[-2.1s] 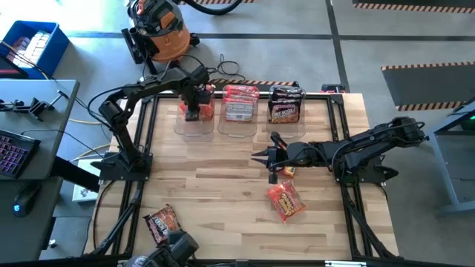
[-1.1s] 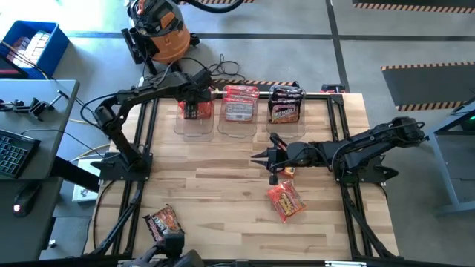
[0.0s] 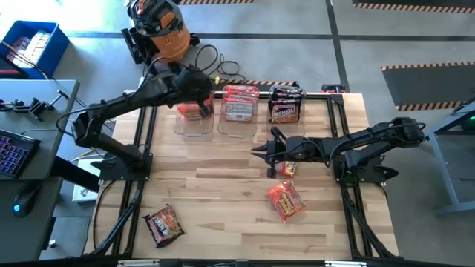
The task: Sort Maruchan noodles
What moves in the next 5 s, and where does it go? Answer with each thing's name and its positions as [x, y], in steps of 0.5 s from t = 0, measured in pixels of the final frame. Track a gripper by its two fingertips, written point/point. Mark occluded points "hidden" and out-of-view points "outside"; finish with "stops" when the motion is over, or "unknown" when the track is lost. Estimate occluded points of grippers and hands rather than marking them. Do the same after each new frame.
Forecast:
robot's left gripper: [209, 90]/[209, 90] [225, 116]/[225, 116] [239, 131]/[239, 131] [241, 141]/[241, 141] [244, 148]/[244, 148] [252, 154]/[252, 154] [247, 154]/[247, 154] [236, 154]/[236, 154] [236, 156]/[236, 156] stops
robot's right gripper: [251, 152]/[251, 150] [251, 152]/[251, 150] [251, 152]/[251, 150] [251, 152]/[251, 150] [251, 152]/[251, 150] [251, 152]/[251, 151] [252, 153]/[252, 151] [253, 154]/[254, 153] [265, 171]/[265, 171] [268, 168]/[268, 168] [284, 160]/[285, 158]

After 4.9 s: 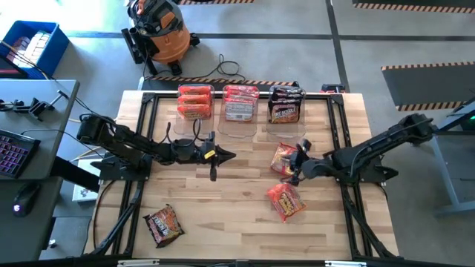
red noodle packet: [285, 160] [285, 160] [280, 164] [276, 168] [271, 169] [266, 170] [266, 170] [260, 170] [255, 172] stops
robot's left gripper: [236, 156]/[236, 156] [247, 165]/[247, 165] [247, 169]/[247, 169] [247, 169]/[247, 172] [248, 171]/[248, 174] [247, 170]/[247, 173] [260, 180]/[259, 183] [262, 184]/[261, 187] [252, 190]/[252, 194] [250, 188]/[250, 195] [255, 185]/[254, 190]
robot's right gripper: [280, 160]/[280, 158] [289, 162]/[290, 161] [279, 171]/[279, 169] [285, 165]/[286, 164] [283, 169]/[284, 167] [281, 173]/[281, 171] [281, 165]/[281, 164] [275, 170]/[275, 169] [269, 180]/[269, 178] [269, 177]/[270, 174] [269, 180]/[270, 173]

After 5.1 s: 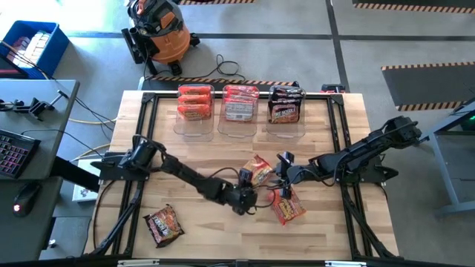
red noodle packet: [255, 173] [255, 175] [253, 177] [254, 179] [253, 181] [252, 181] [251, 178] [243, 181] stops
robot's left gripper: [256, 186]/[255, 190] [255, 190]/[255, 190] [253, 187]/[253, 187] [254, 186]/[254, 186] [254, 187]/[254, 187] [250, 182]/[250, 182] [243, 176]/[243, 180] [241, 176]/[242, 187] [241, 173]/[243, 186] [243, 173]/[244, 186] [242, 176]/[242, 181]
robot's right gripper: [269, 181]/[270, 173] [278, 177]/[278, 169] [276, 184]/[276, 173] [265, 182]/[264, 168] [259, 181]/[258, 171] [261, 183]/[260, 179] [268, 177]/[267, 173] [256, 182]/[256, 177] [251, 181]/[251, 177] stops

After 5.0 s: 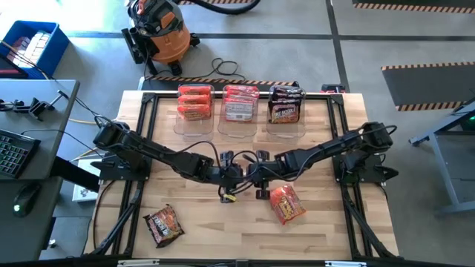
red noodle packet: [243, 179] [246, 153] [246, 124] [241, 112] [242, 112] [241, 113] [240, 114] stops
robot's left gripper: [242, 176]/[242, 181] [240, 164]/[240, 167] [245, 126]/[245, 129] [239, 110]/[239, 113] [243, 112]/[243, 115] [241, 109]/[241, 115] [239, 100]/[240, 106] [228, 114]/[228, 114] [235, 124]/[235, 124] [225, 163]/[225, 163] [195, 194]/[195, 194]
robot's right gripper: [249, 180]/[249, 175] [262, 169]/[263, 161] [279, 168]/[279, 166] [279, 167]/[280, 167] [279, 168]/[279, 167] [279, 168]/[279, 167] [279, 168]/[279, 167] [275, 163]/[275, 163] [271, 158]/[271, 158] [270, 164]/[270, 164] [270, 167]/[270, 167]

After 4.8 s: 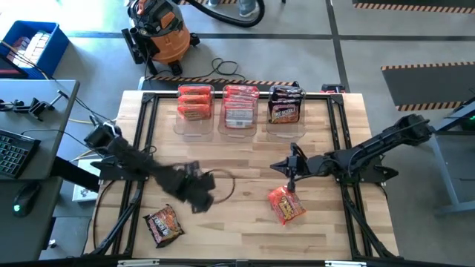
black noodle packet: [164, 225] [164, 225] [166, 225] [167, 224] [202, 205] [217, 194] [218, 193] [222, 188] [223, 183] stops
robot's left gripper: [206, 184]/[206, 184] [178, 193]/[178, 193] [157, 218]/[157, 218] [168, 227]/[168, 227] [202, 206]/[202, 206] [232, 190]/[232, 190] [207, 220]/[207, 220] [232, 200]/[232, 200] [213, 191]/[214, 194] [202, 190]/[205, 198] [209, 187]/[211, 192]

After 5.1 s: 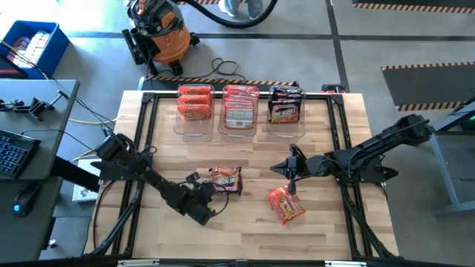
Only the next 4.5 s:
black noodle packet: [226, 181] [237, 177] [240, 178] [241, 180] [243, 183] [248, 163] [263, 133] [272, 126] [260, 159] [256, 190]
robot's left gripper: [211, 189]/[212, 191] [237, 193]/[237, 193] [243, 192]/[243, 192] [245, 193]/[245, 193] [243, 191]/[243, 192] [227, 178]/[227, 180] [228, 168]/[228, 168] [228, 165]/[228, 166] [229, 179]/[228, 185] [232, 173]/[232, 179]
robot's right gripper: [270, 169]/[270, 169] [267, 181]/[266, 169] [252, 185]/[248, 173] [247, 188]/[242, 177] [246, 186]/[243, 180] [253, 173]/[251, 169] [275, 126]/[275, 122] [281, 122]/[281, 118] [269, 163]/[267, 158] [265, 189]/[262, 185]

